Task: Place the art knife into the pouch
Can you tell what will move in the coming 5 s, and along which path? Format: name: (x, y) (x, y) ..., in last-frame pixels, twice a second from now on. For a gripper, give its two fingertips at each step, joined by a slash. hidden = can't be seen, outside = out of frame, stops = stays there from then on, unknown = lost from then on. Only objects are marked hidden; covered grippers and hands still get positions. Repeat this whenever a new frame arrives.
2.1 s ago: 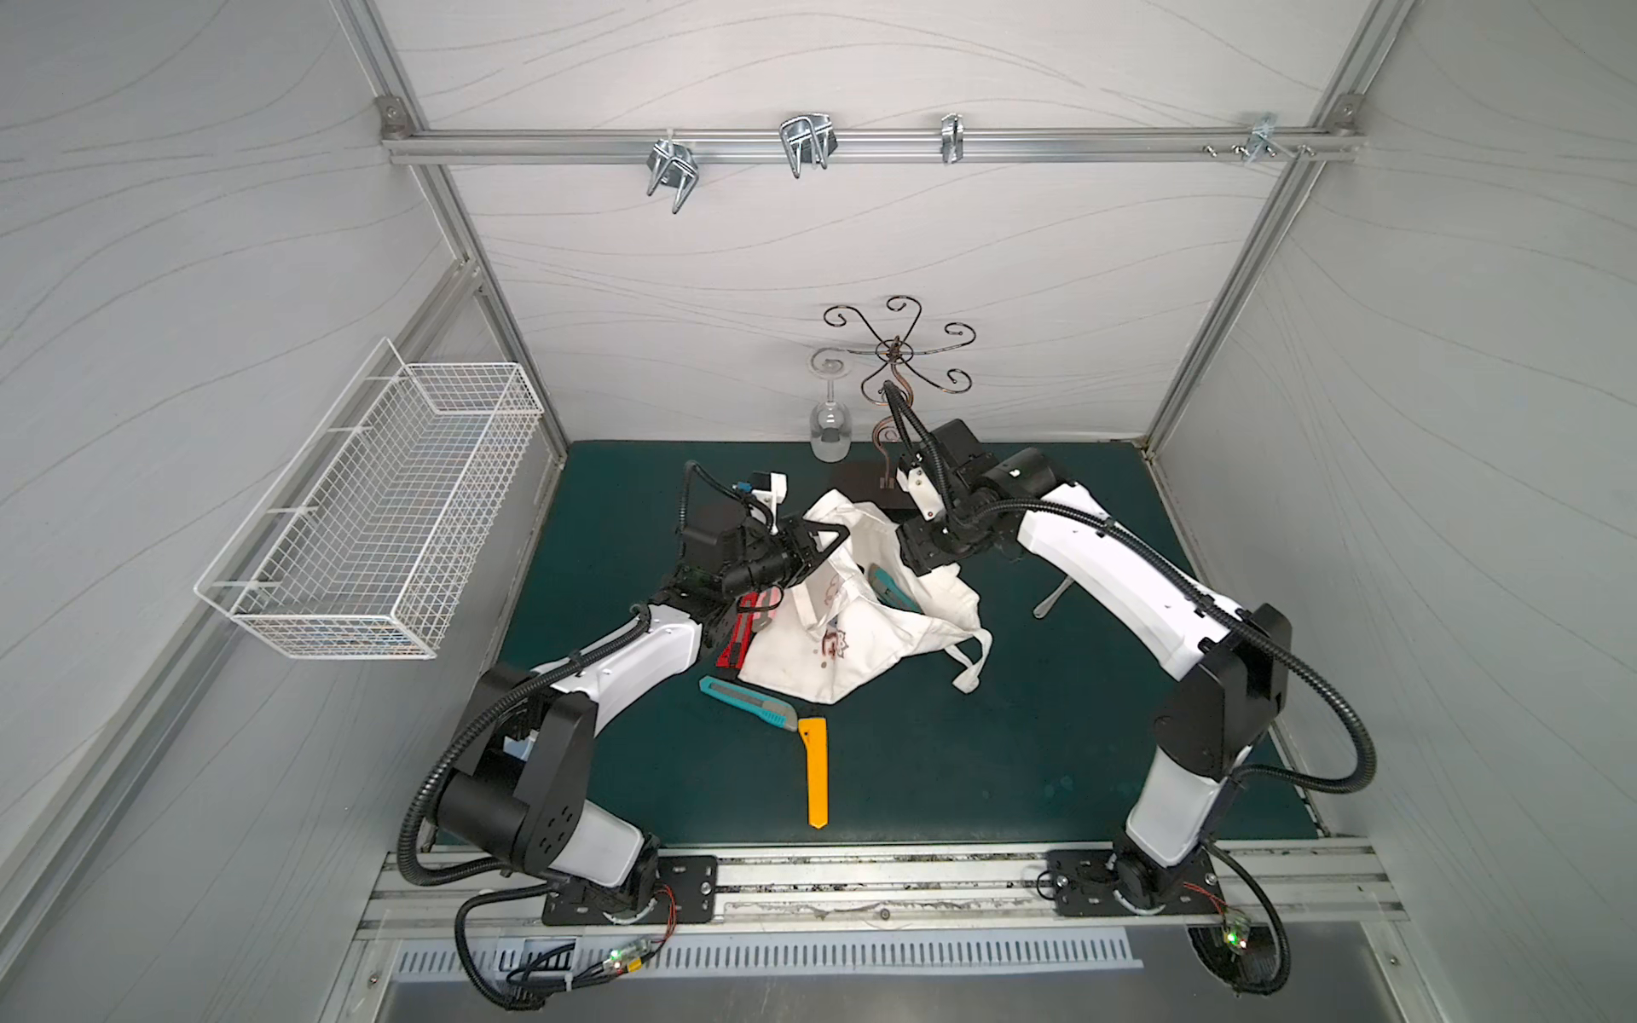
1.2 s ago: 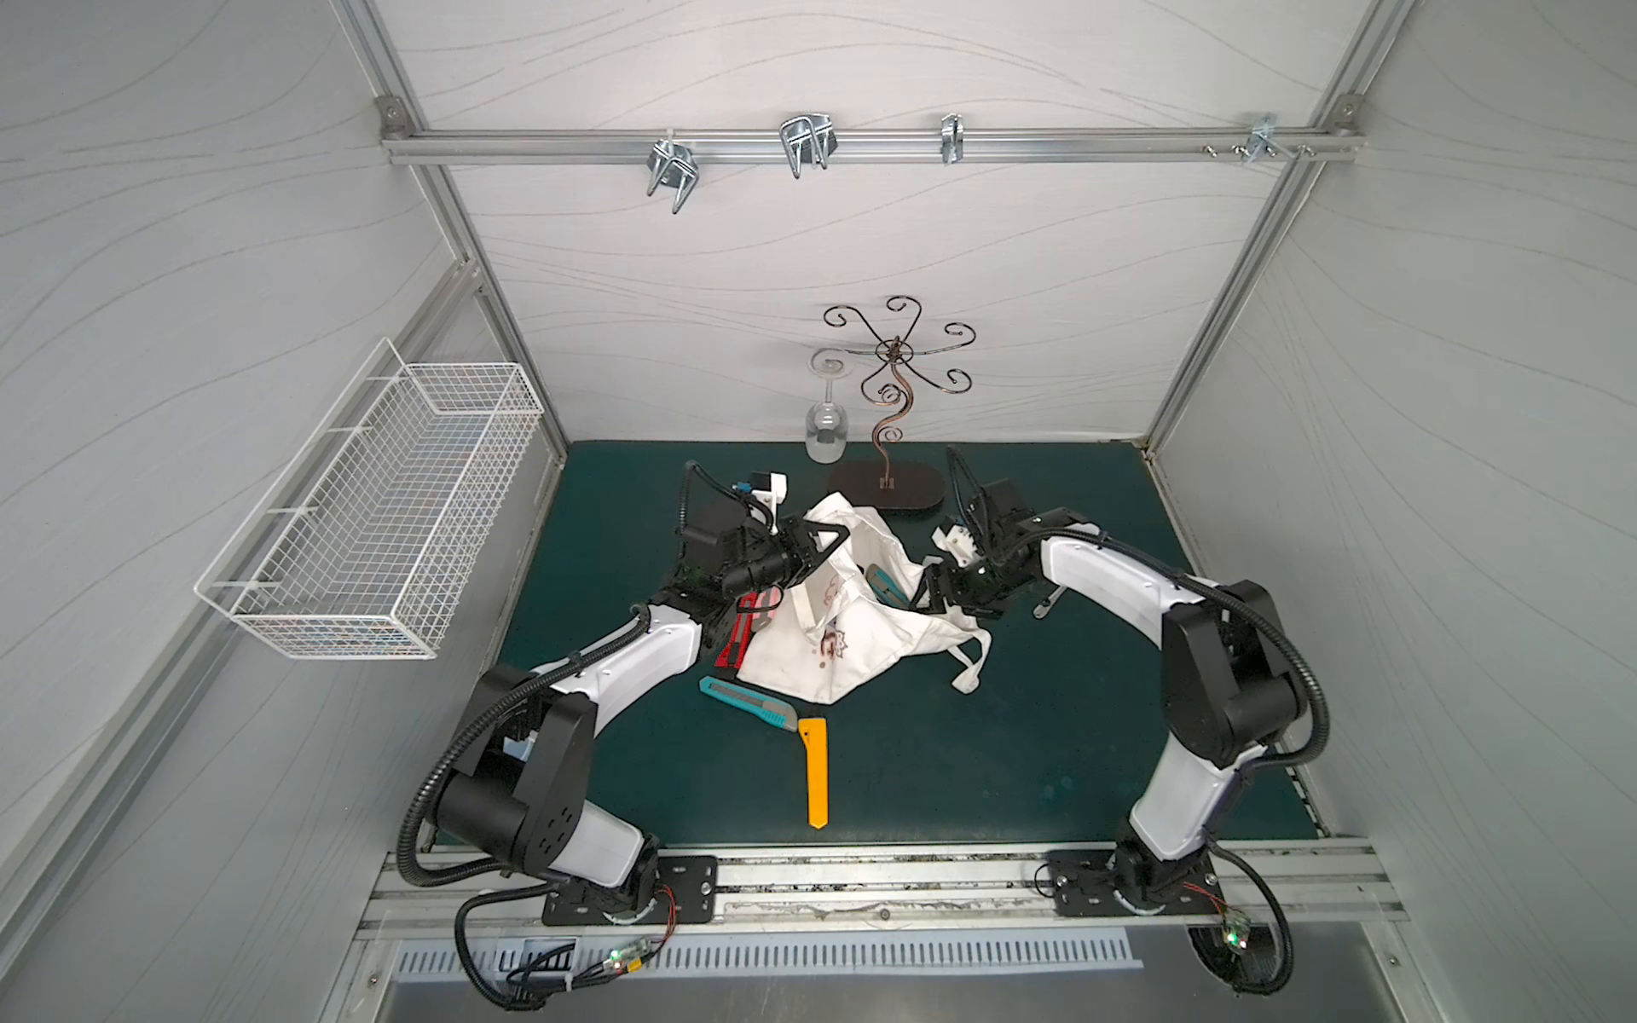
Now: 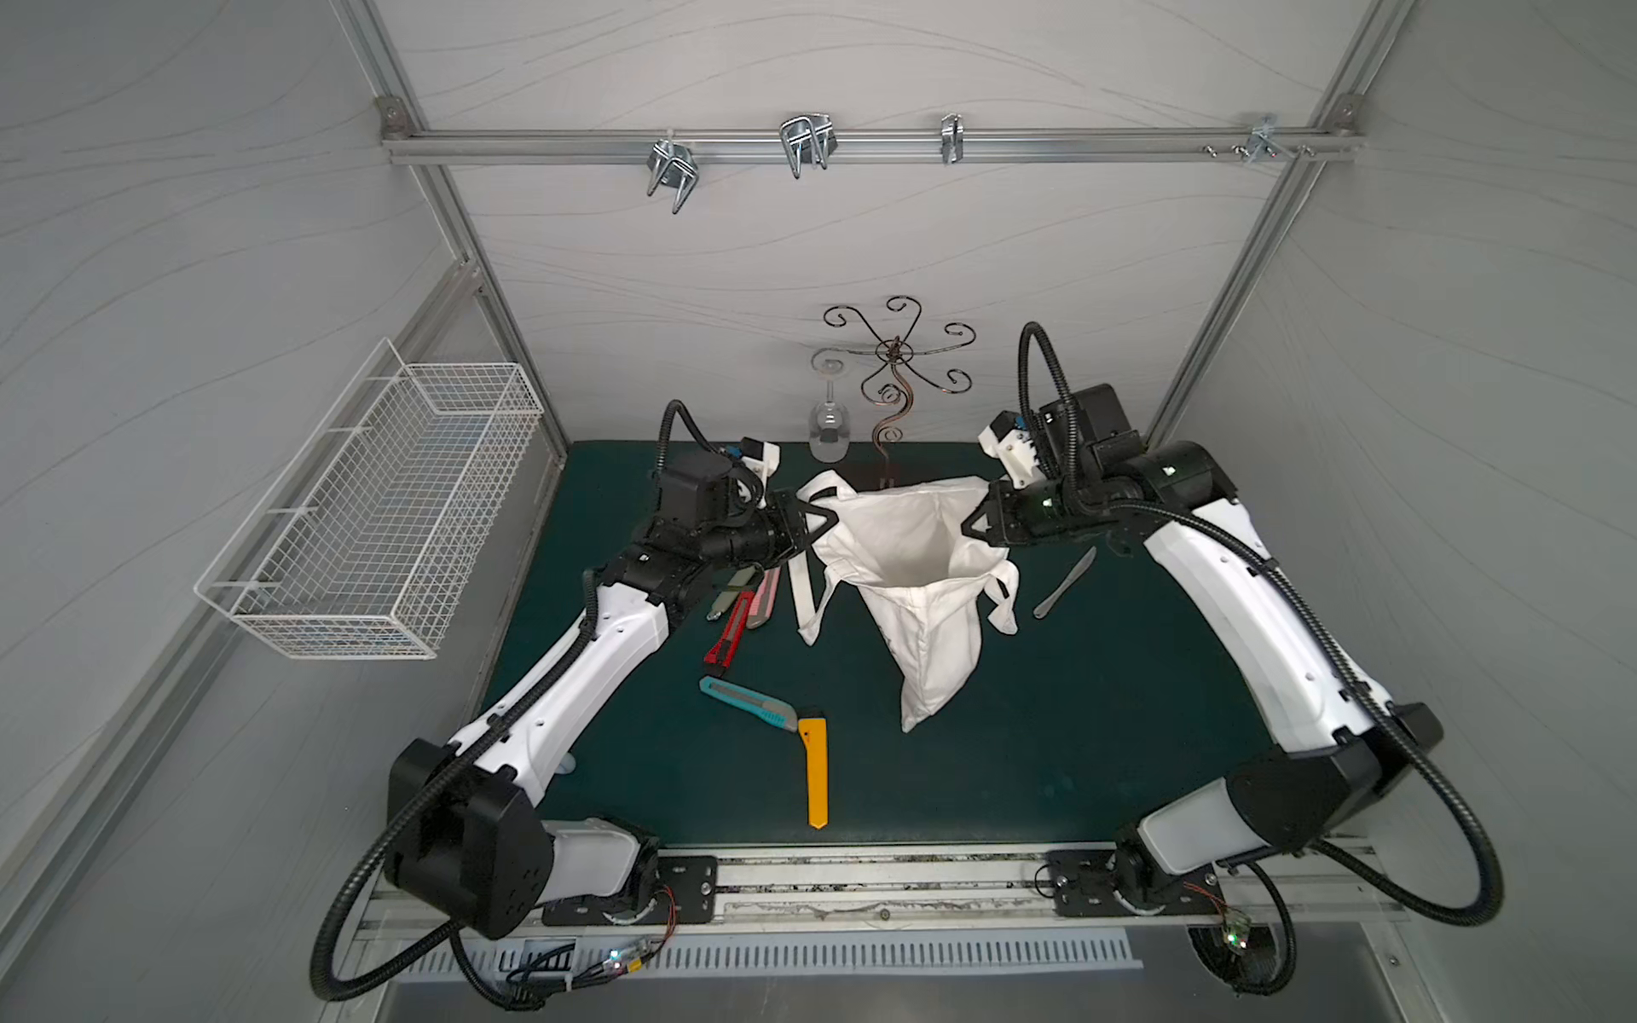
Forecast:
orange art knife: (816, 772) (816, 772) (816, 772) (816, 772) (816, 772) (816, 772) (816, 772) (813, 767) (810, 719) (825, 589) (862, 505)
robot's left gripper: (834, 516)/(834, 516) (788, 510)/(808, 492) (735, 562)/(763, 541) (786, 679)/(822, 668) (797, 756)/(834, 749) (799, 760)/(836, 756) (807, 765)/(833, 762) (810, 764)/(827, 762) (799, 722)/(817, 722) (814, 570)/(833, 569) (859, 463)/(878, 465)
robot's right gripper: (964, 528)/(966, 528) (939, 538)/(940, 538) (955, 532)/(957, 532) (960, 542)/(962, 542) (965, 547)/(967, 547) (966, 549)/(967, 549) (970, 542)/(971, 543) (970, 543)/(972, 543) (974, 544)/(975, 544) (966, 563)/(967, 563) (953, 573)/(954, 572)

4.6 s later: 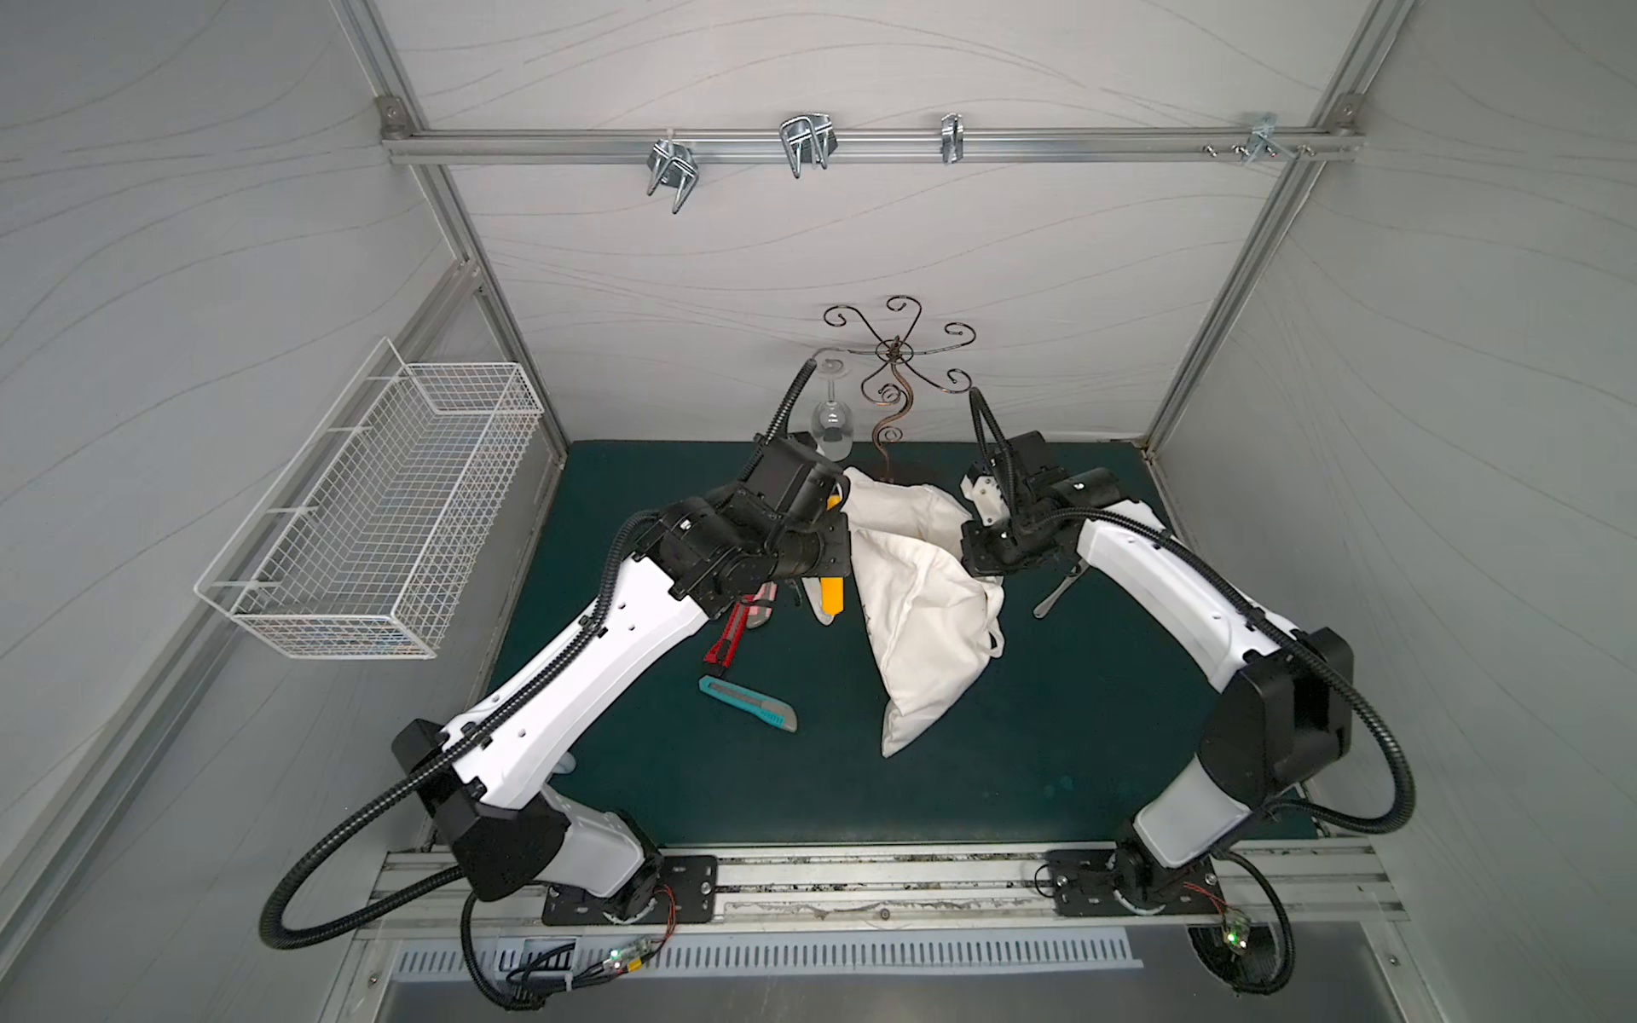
orange art knife: (831, 555) (870, 493) hidden hidden hidden hidden hidden hidden hidden hidden hidden
robot's left gripper: (824, 542)/(843, 542) (865, 456)/(884, 458) (890, 491)/(907, 494) (844, 466)/(888, 468) (765, 572)/(804, 554) (731, 658)/(753, 624) (725, 685)/(742, 650) (729, 704)/(747, 671) (732, 705)/(748, 677) (731, 711)/(746, 686) (730, 707)/(739, 694)
robot's right gripper: (963, 565)/(964, 565) (954, 572)/(955, 572) (960, 561)/(961, 561) (973, 531)/(974, 531) (969, 511)/(971, 511) (972, 528)/(974, 528) (970, 532)/(971, 532) (967, 534)/(969, 534) stops

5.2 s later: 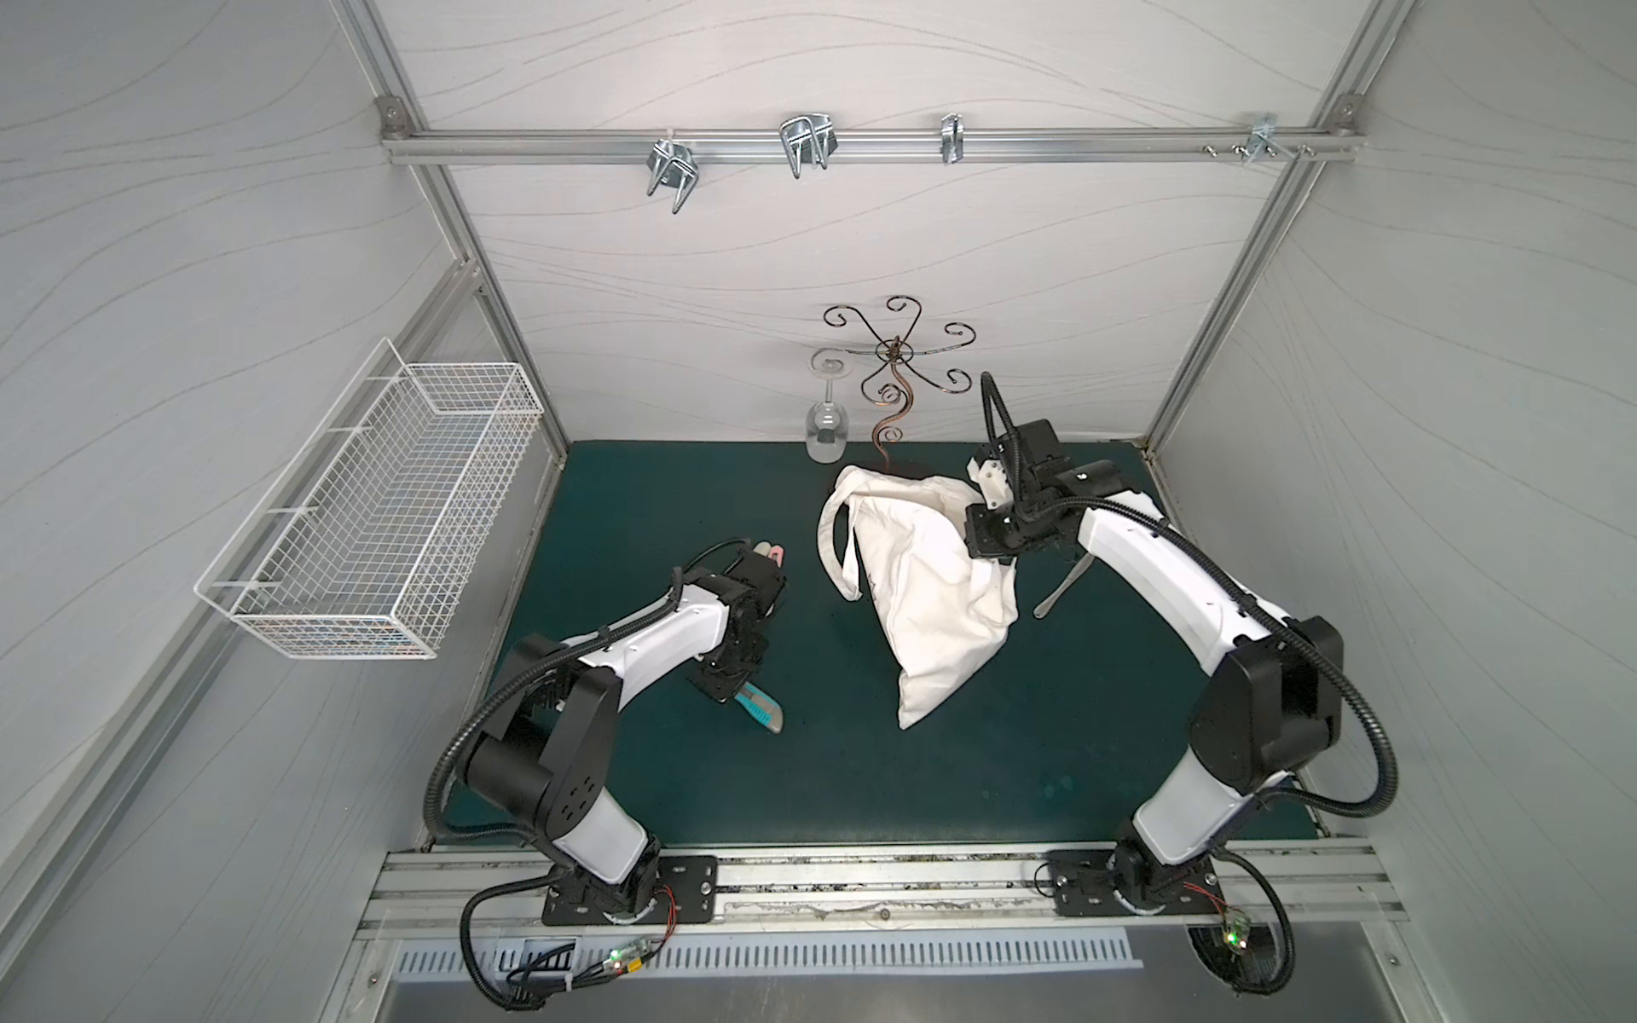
teal art knife: (747, 696) (760, 583) (790, 522) (852, 473) (888, 442) (921, 481) hidden hidden hidden hidden hidden
robot's left gripper: (725, 691)/(736, 677) (734, 563)/(749, 551) (774, 501)/(790, 491) (840, 452)/(858, 446) (882, 427)/(899, 425) (913, 468)/(930, 467) (885, 490)/(922, 487) (750, 507)/(800, 494) (727, 571)/(772, 567) (756, 564)/(794, 566) (764, 579)/(800, 581)

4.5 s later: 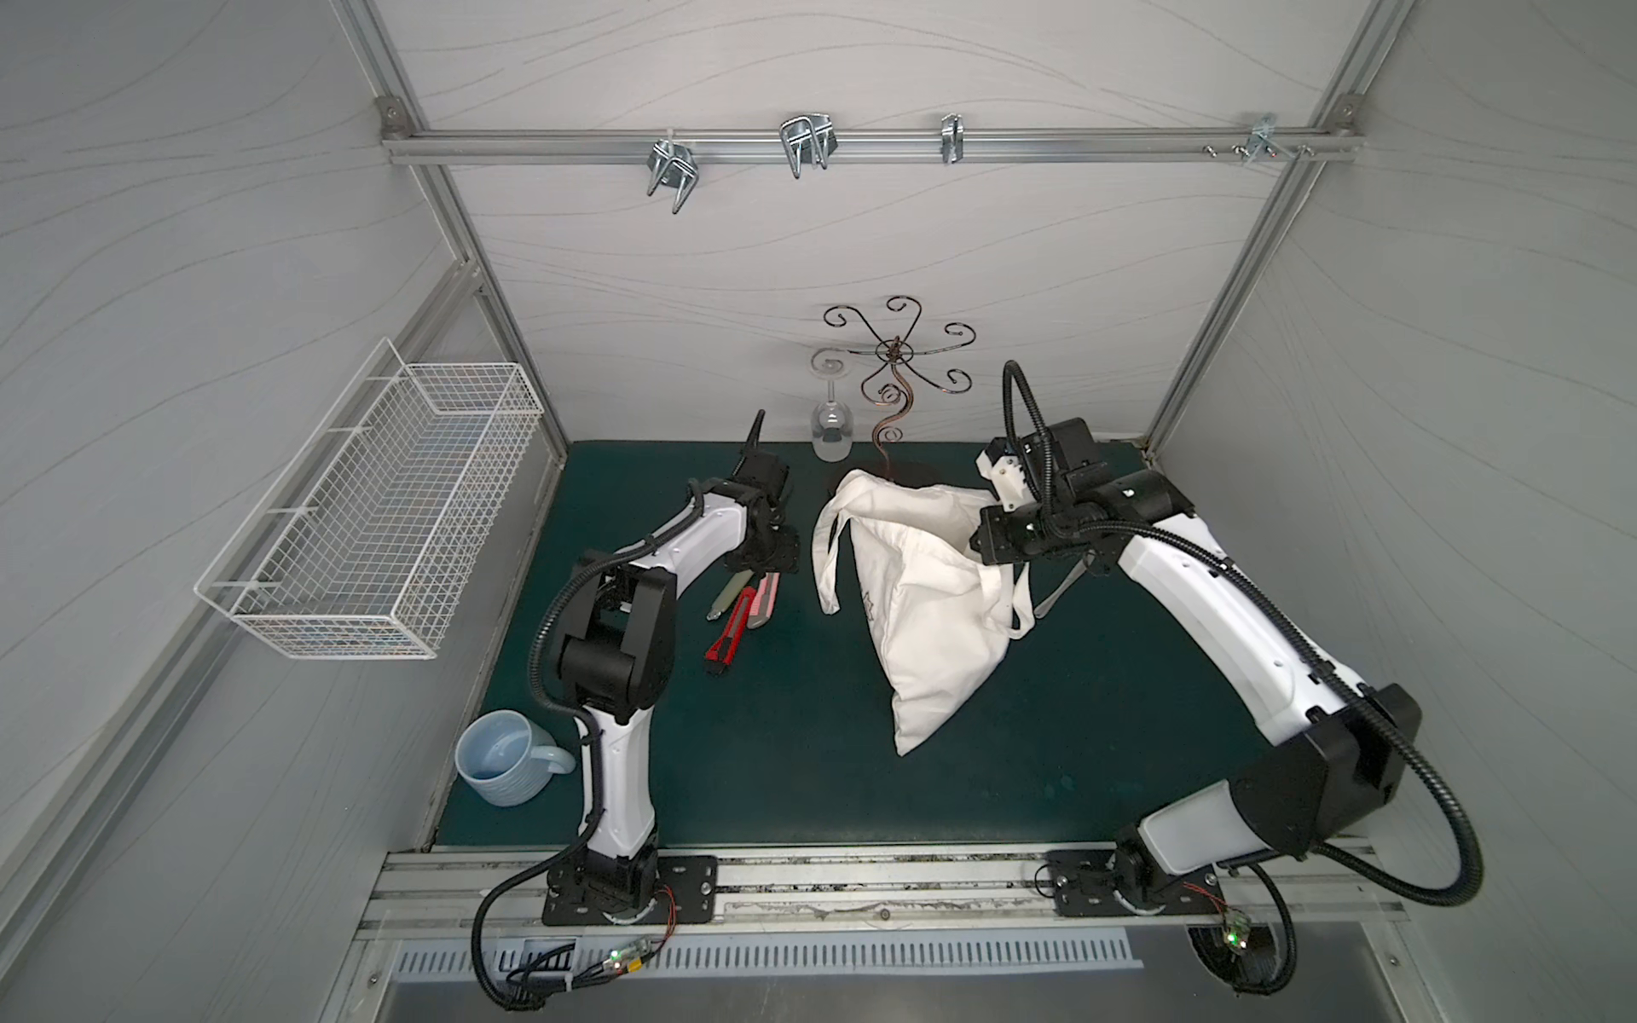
pink art knife: (767, 586) (768, 586) (769, 586) (768, 581) (762, 568) (784, 524) (870, 453) hidden hidden hidden hidden
robot's left gripper: (756, 564)/(794, 566) (764, 579)/(800, 581) (765, 581)/(798, 583) (772, 581)/(787, 582) (757, 554)/(774, 554) (772, 513)/(793, 513) (882, 444)/(906, 448) (926, 434)/(949, 442) (778, 458)/(811, 458) (715, 555)/(755, 549) (718, 603)/(757, 601)

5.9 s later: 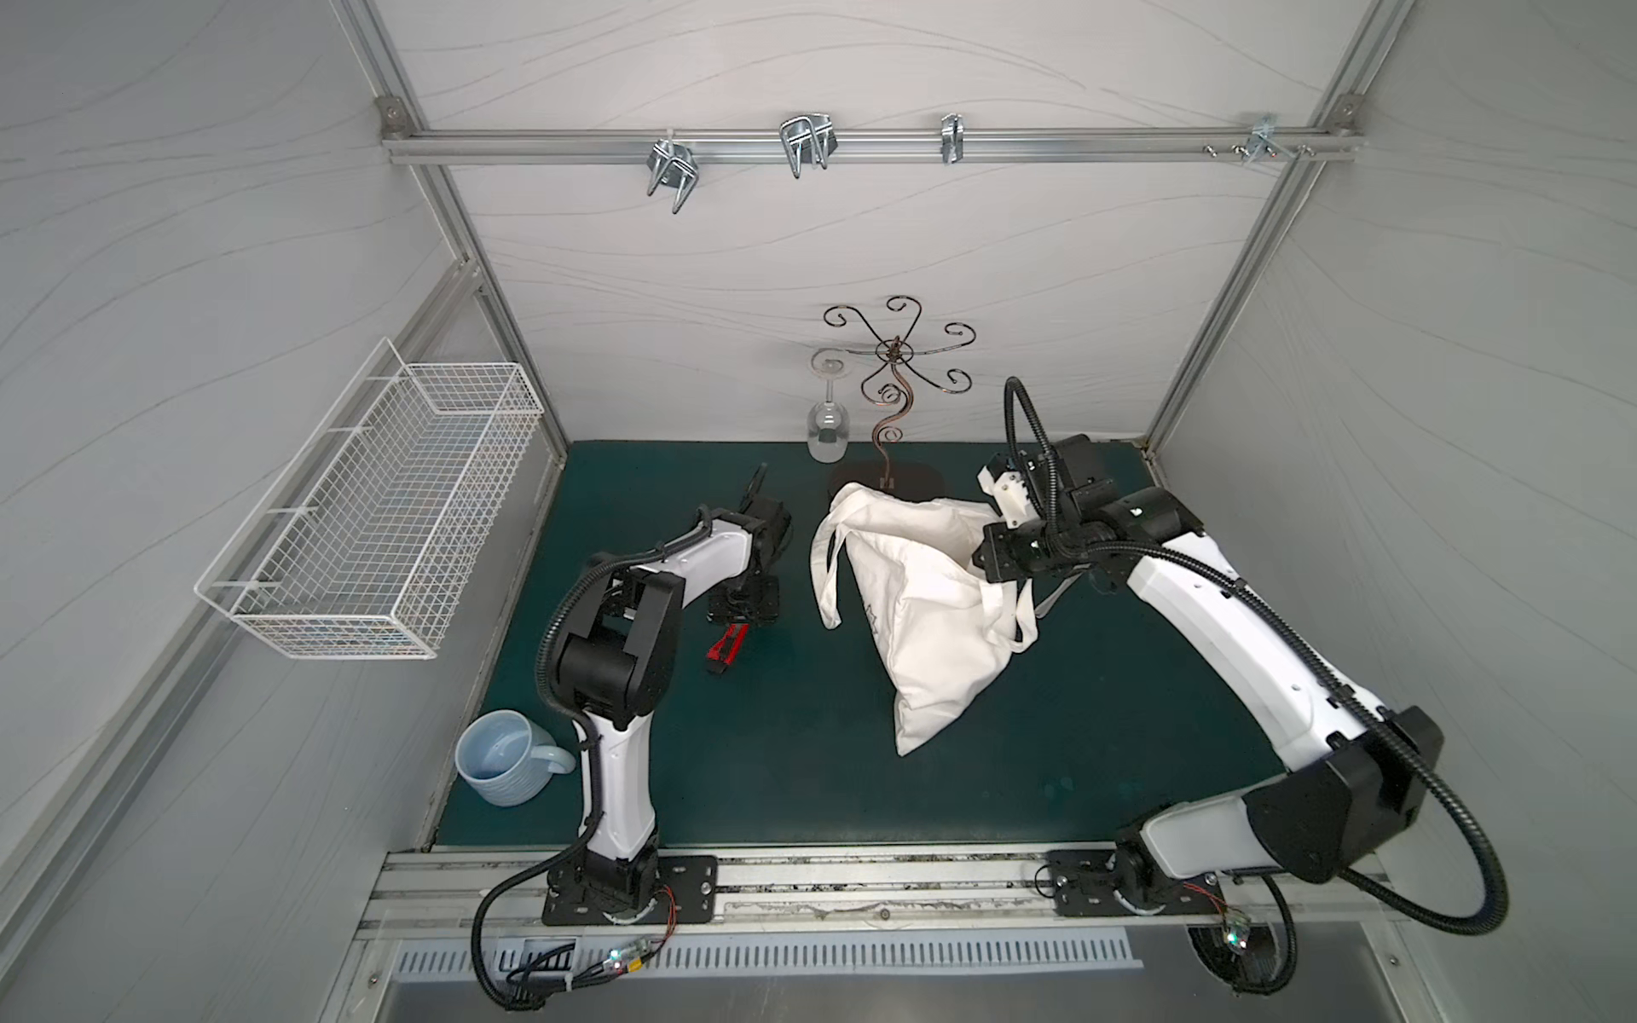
red art knife: (734, 629) (757, 582) (780, 534) (822, 490) (926, 465) hidden hidden hidden hidden hidden hidden
robot's left gripper: (733, 625)/(762, 625) (746, 624)/(760, 624) (738, 571)/(753, 570) (814, 467)/(831, 468) (932, 448)/(948, 453) (947, 501)/(968, 509) (830, 447)/(879, 456) (718, 519)/(762, 515) (727, 552)/(768, 554) (724, 574)/(764, 576) (734, 576)/(750, 576)

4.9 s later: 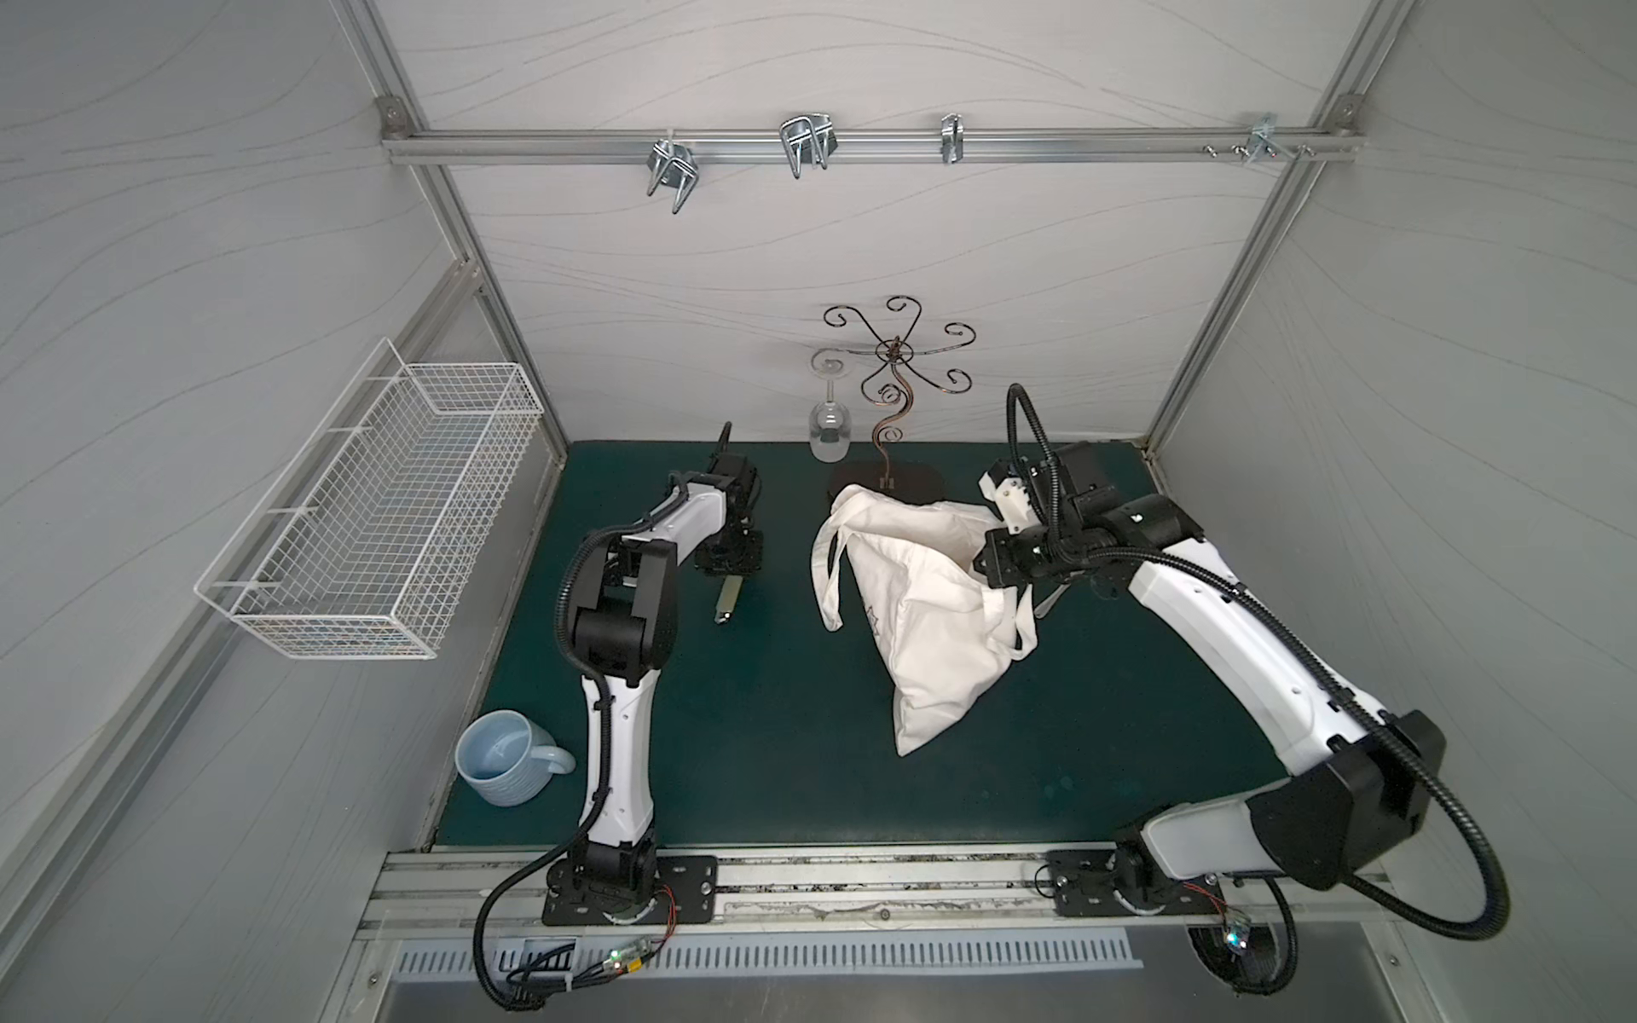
white cloth pouch: (931, 604) (931, 604) (931, 604) (931, 604) (931, 605) (932, 607) (934, 609) (934, 609) (935, 609) (918, 585) (895, 555)
olive green art knife: (734, 578) (735, 578) (746, 554) (826, 498) (924, 470) hidden hidden hidden hidden hidden hidden
robot's left gripper: (733, 576)/(751, 576) (734, 578)/(749, 578) (739, 542)/(757, 541) (806, 471)/(825, 472) (930, 462)/(947, 470) (962, 485)/(979, 495) (916, 489)/(956, 511) (859, 519)/(908, 540) (885, 570)/(931, 594) (931, 567)/(932, 567) (837, 490)/(839, 491)
robot's right gripper: (975, 565)/(976, 565) (974, 565)/(976, 565) (974, 566)/(976, 565) (971, 568)/(972, 567) (972, 568)/(973, 567) (974, 568)/(975, 568) (976, 566)/(978, 566) (981, 563)/(983, 563) (980, 563)/(982, 563) (981, 562)/(982, 562) (925, 514)/(926, 514)

